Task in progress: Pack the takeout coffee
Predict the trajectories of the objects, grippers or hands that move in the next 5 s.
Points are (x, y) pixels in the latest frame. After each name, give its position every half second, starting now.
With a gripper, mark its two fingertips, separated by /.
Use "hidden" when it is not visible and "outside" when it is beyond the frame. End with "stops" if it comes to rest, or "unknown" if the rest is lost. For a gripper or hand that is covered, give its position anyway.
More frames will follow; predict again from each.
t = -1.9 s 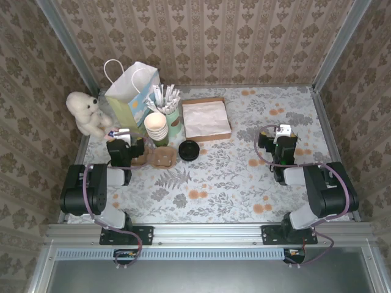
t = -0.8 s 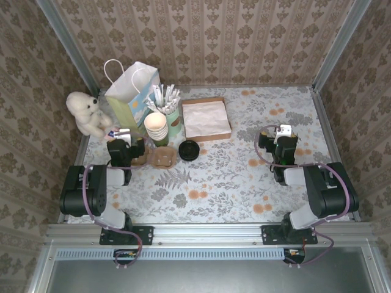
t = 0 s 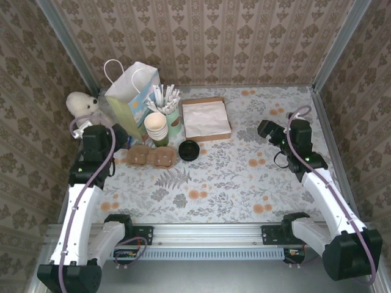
green paper cup: (157, 126) (157, 126) (157, 126) (158, 127) (159, 124) (158, 118) (152, 110) (175, 137) (196, 169) (208, 171) (210, 173)
robot's left gripper: (98, 146)/(117, 130) (137, 135)/(148, 128) (143, 128)/(149, 125) (144, 127)/(147, 126) (146, 124)/(147, 124) (146, 117)/(146, 117) (138, 110)/(138, 110) (159, 131)/(160, 131) (189, 163)/(189, 163) (198, 163)/(198, 163) (202, 164)/(205, 165)
robot's right gripper: (263, 124)/(282, 134) (245, 124)/(260, 137) (245, 125)/(261, 137) (246, 126)/(262, 138) (246, 127)/(262, 139) (246, 128)/(263, 139) (240, 129)/(258, 138) (234, 130)/(252, 138) (235, 137)/(253, 146) (237, 142)/(255, 151) (236, 143)/(254, 152)

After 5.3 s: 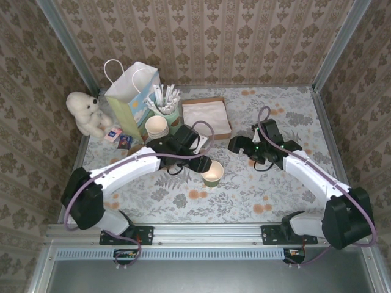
black plastic lid: hidden hidden (189, 149) (188, 149) (187, 148) (188, 146) (188, 146) (187, 143) (187, 140) (190, 138) (193, 136)
robot's left gripper: (199, 161)/(208, 165) (164, 148)/(186, 143) (149, 155)/(168, 144) (148, 163)/(166, 151) (158, 161)/(176, 151) (167, 156)/(181, 148) (176, 151)/(183, 147) (179, 147)/(179, 147) (180, 140)/(180, 140) (184, 138)/(185, 138) (181, 137)/(187, 138)
robot's right gripper: (230, 147)/(248, 154) (209, 145)/(219, 146) (194, 145)/(202, 143) (194, 145)/(199, 143) (195, 144)/(197, 143) (194, 141)/(197, 140) (195, 143)/(197, 142) (189, 142)/(201, 139) (191, 139)/(203, 137) (193, 140)/(197, 139) (196, 139)/(198, 138)

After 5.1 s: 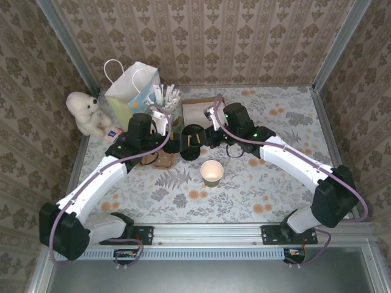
black plastic lid: (193, 136) (193, 140) (193, 145) (187, 150) (181, 152) (181, 152) (182, 152) (183, 154) (184, 154) (183, 146) (182, 148)
robot's left gripper: (177, 136)/(189, 139) (145, 130)/(166, 131) (149, 123)/(168, 122) (162, 131)/(173, 135) (170, 140)/(175, 145) (173, 143)/(176, 146) (175, 145)/(177, 148) (177, 148)/(178, 150) (177, 148)/(177, 148) (174, 142)/(174, 142) (173, 146)/(173, 146)
robot's right gripper: (197, 136)/(200, 135) (209, 117)/(212, 114) (200, 134)/(200, 130) (187, 142)/(186, 140) (180, 150)/(179, 148) (181, 148)/(180, 147) (181, 149)/(179, 148) (181, 151)/(180, 149) (182, 152)/(180, 150) (196, 163)/(195, 138) (204, 146)/(226, 142)

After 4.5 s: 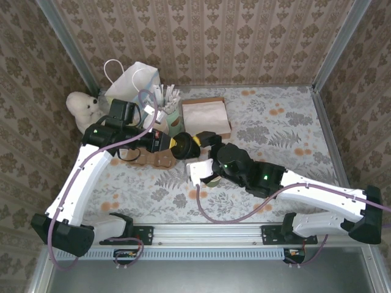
black plastic lid: (183, 146) (182, 148) (193, 155) (205, 161) (208, 166) (211, 169) stops
robot's left gripper: (174, 142)/(174, 142) (173, 146)/(173, 146) (182, 152)/(182, 152) (196, 159)/(196, 159) (202, 166)/(202, 166) (203, 166)/(203, 166) (204, 166)/(204, 166) stops
robot's right gripper: (196, 163)/(195, 138) (204, 146)/(226, 142) (223, 149)/(241, 157) (225, 164)/(242, 171) (225, 164)/(241, 170) (226, 167)/(241, 173) (225, 169)/(240, 176) (225, 171)/(241, 178) (222, 173)/(237, 181) stops

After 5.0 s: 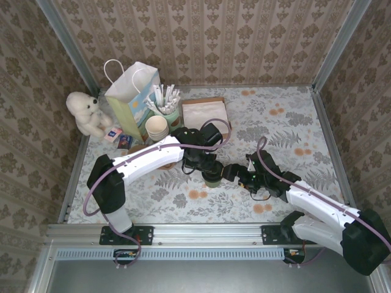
robot's right gripper: (223, 175)/(238, 183) (223, 175)/(238, 184) (224, 173)/(239, 183) (223, 157)/(238, 167) (222, 161)/(236, 171) (220, 159)/(233, 170) (216, 157)/(228, 168) (209, 155)/(222, 166) (220, 144)/(234, 156) (233, 160)/(245, 171) (227, 170)/(237, 180)

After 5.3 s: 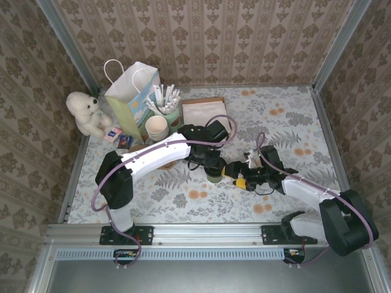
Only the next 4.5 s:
robot's left gripper: (208, 163)/(208, 163) (208, 162)/(208, 162) (209, 162)/(209, 162) (211, 161)/(212, 161) (210, 160)/(212, 161) (206, 155)/(212, 156) (179, 158)/(200, 156) (178, 164)/(200, 162) (183, 166)/(204, 164) (183, 167)/(204, 165)
robot's right gripper: (222, 173)/(233, 182) (223, 170)/(234, 179) (222, 163)/(233, 171) (218, 164)/(229, 172) (218, 163)/(229, 171) (218, 163)/(230, 171) (219, 163)/(233, 172) (219, 161)/(236, 171) (216, 160)/(235, 168) (212, 164)/(234, 167)

